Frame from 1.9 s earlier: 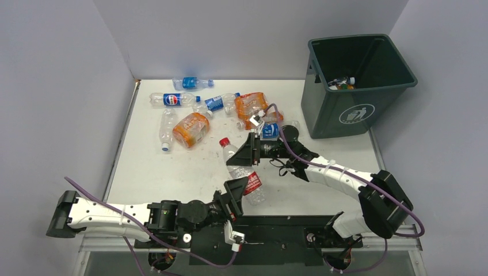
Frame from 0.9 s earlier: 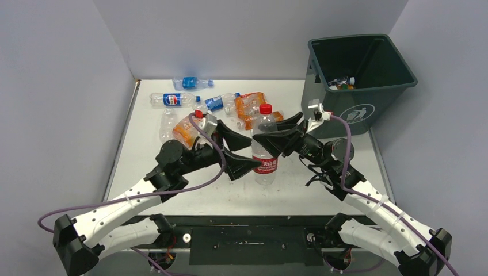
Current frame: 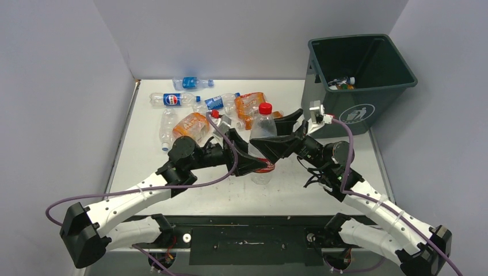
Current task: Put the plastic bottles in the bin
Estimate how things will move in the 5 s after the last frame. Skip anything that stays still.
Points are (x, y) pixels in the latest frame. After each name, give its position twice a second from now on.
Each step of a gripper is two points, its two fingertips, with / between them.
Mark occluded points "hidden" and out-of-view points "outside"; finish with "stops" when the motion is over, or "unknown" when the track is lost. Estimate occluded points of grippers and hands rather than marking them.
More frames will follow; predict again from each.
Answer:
clear bottle with red label and red cap: (263, 145) (258, 147) (258, 146) (277, 119) (332, 57) (352, 46) hidden (344, 78) stops
clear bottle with blue label and white cap: (275, 130) (275, 130) (275, 130) (275, 130) (275, 130) (275, 130) (275, 130) (275, 130) (275, 130) (275, 132) (266, 134)
robot's left gripper: (266, 156)/(267, 163) (258, 157)/(259, 165) (256, 158)/(259, 168) (218, 128)/(236, 151) (197, 137)/(220, 155) (195, 136)/(219, 153) (195, 136)/(219, 152) (188, 135)/(213, 146) (192, 137)/(217, 148) (196, 138)/(220, 150) (199, 139)/(222, 152)
robot's right gripper: (251, 138)/(258, 121) (259, 120)/(272, 101) (252, 114)/(257, 109) (285, 83)/(294, 79) (366, 19)/(378, 26) (393, 19)/(403, 30) (329, 3)/(355, 19) (248, 94)/(269, 91) (258, 127)/(277, 129) (268, 115)/(288, 119) (253, 124)/(273, 128)

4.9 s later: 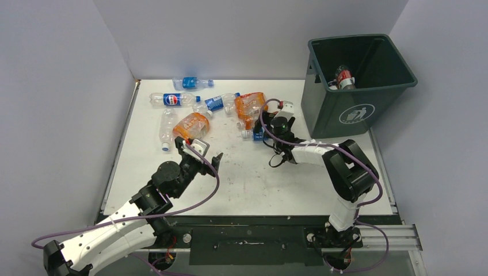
clear bottle with blue label and white cap: (266, 134) (263, 134) (260, 144) (258, 169) (260, 183) (262, 187) (264, 190) (249, 164) (224, 140) (217, 136) (215, 137)
robot's left gripper: (199, 139)/(222, 152) (201, 140)/(223, 153) (202, 140)/(224, 154) (204, 141)/(226, 156) (231, 156)/(248, 171) (258, 178)/(272, 195) (258, 180)/(272, 195) (255, 179)/(262, 185) (224, 140)/(229, 141) (218, 138)/(221, 139) (220, 139)/(222, 140)
robot's right gripper: (256, 123)/(276, 126) (265, 119)/(285, 123) (268, 124)/(281, 127) (259, 144)/(273, 150) (272, 139)/(289, 146) (289, 139)/(306, 148) (293, 144)/(309, 153) (292, 145)/(308, 151) (263, 154)/(275, 149) (239, 166)/(250, 154) (232, 160)/(236, 155)

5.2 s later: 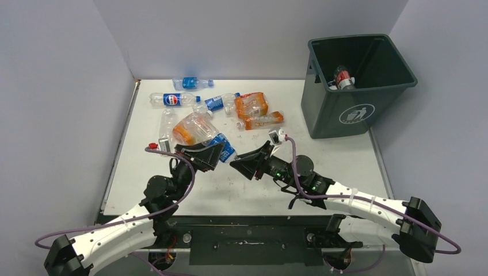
clear bottle with blue label and white cap: (213, 138) (237, 128) (233, 148) (231, 156) (240, 159) (237, 146) (239, 147) (240, 150) (263, 127) (319, 79) hidden
robot's left gripper: (214, 138)/(223, 141) (199, 122)/(221, 146) (224, 143)/(226, 167) (229, 149)/(230, 158) (236, 154)/(241, 164) (237, 149)/(244, 158) (240, 152)/(246, 160) (240, 154)/(246, 163) (229, 146)/(246, 169) (215, 139)/(237, 158) (191, 134)/(218, 142)
robot's right gripper: (232, 161)/(235, 157) (255, 148)/(261, 144) (253, 162)/(258, 158) (251, 166)/(255, 161) (264, 157)/(276, 136) (257, 135)/(272, 122) (243, 129)/(258, 116) (232, 133)/(239, 127) (247, 115)/(254, 110) (347, 42)/(358, 46) (392, 34)/(399, 42)

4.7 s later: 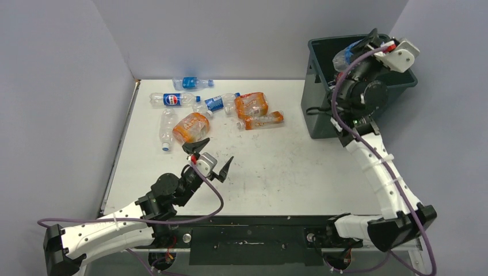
clear bottle with blue label and white cap: (350, 55) hidden (340, 86) stops
slim bottle with orange label: (261, 121) (261, 121) (261, 121) (261, 121) (261, 121) (255, 127) (251, 131) (250, 131) (247, 132) stops
robot's left gripper: (210, 138)/(232, 155) (180, 133)/(208, 138) (182, 133)/(209, 138) (191, 133)/(217, 142) (196, 135)/(221, 145) (199, 135)/(224, 146) (201, 136)/(225, 148) (203, 137)/(227, 149) (205, 138)/(228, 151) stops
robot's right gripper: (378, 30)/(387, 38) (378, 25)/(398, 46) (286, 40)/(311, 43) (253, 100)/(274, 97) (261, 108)/(280, 107) (253, 128)/(269, 131) (256, 114)/(274, 117) (259, 115)/(274, 118) (261, 130)/(270, 135) (257, 132)/(274, 134) (249, 127)/(265, 123)

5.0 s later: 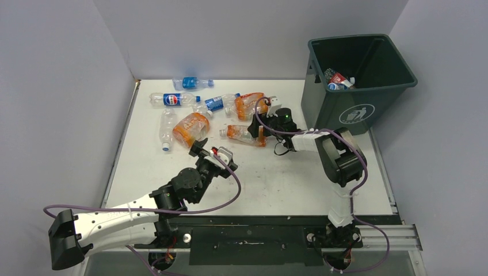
slim bottle with orange label: (244, 135) (243, 139) (243, 135) (248, 128) (250, 136) (246, 140) (242, 148) (240, 161) (238, 162) (249, 151) (309, 79)
robot's left gripper: (208, 138)/(231, 153) (209, 139)/(231, 153) (206, 138)/(230, 152) (210, 130)/(229, 140) (242, 135)/(251, 148) (250, 139)/(250, 141) (233, 129)/(235, 131) (236, 157)/(237, 160) (235, 155)/(237, 158) (226, 143)/(240, 169) (215, 136)/(234, 158)
robot's right gripper: (248, 129)/(264, 124) (243, 143)/(256, 138) (250, 148)/(256, 146) (255, 139)/(259, 135) (256, 149)/(258, 143) (251, 160)/(254, 145) (261, 146)/(274, 126) (243, 135)/(258, 119) (231, 148)/(240, 136) (241, 133)/(247, 127) (328, 56)/(339, 57)

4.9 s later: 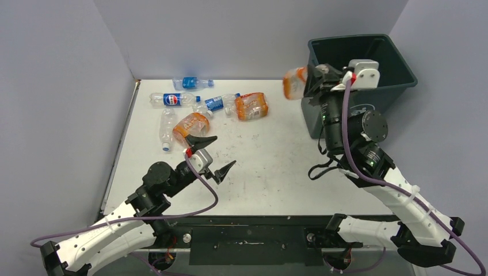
slim bottle with orange label: (303, 81) (356, 63) (370, 56) (358, 67) (354, 77) stops
wide bottle with orange label: (248, 106) (248, 106) (248, 106) (248, 106) (248, 106) (248, 106) (248, 107) (245, 110) (241, 114) stops
robot's left gripper: (217, 137)/(235, 160) (205, 131)/(228, 149) (206, 132)/(228, 150) (206, 132)/(229, 150) (205, 133)/(228, 149) (197, 131)/(222, 146) (199, 132)/(223, 146) stops
robot's right gripper: (312, 63)/(323, 63) (392, 39)/(400, 47) (396, 48)/(401, 55) (377, 32)/(396, 53) (315, 25)/(340, 34) (245, 103)/(266, 102) (256, 100)/(273, 105) (255, 101)/(269, 107) (243, 125)/(257, 131) (251, 94)/(267, 96) (243, 110)/(257, 113)

